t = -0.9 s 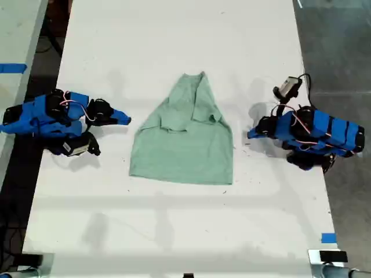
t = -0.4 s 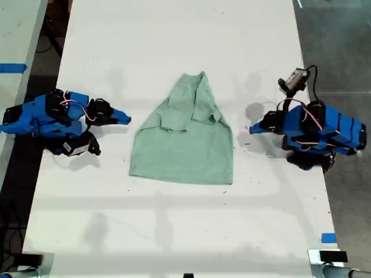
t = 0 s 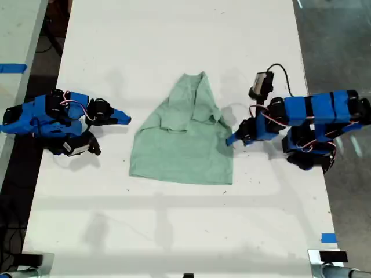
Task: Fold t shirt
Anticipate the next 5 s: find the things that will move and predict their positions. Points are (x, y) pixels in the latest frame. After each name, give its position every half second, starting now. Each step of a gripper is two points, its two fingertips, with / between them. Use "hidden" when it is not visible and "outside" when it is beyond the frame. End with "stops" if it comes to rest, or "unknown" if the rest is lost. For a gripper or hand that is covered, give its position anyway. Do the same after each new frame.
green t-shirt: (185, 140) (185, 140) (199, 143) (197, 144) (192, 142) stops
robot's right gripper: (243, 143)/(231, 141) (235, 153)/(227, 152) (246, 151)/(244, 151) (224, 144)/(223, 144) (207, 151)/(196, 152) (226, 140)/(210, 140) (248, 144)/(247, 144) stops

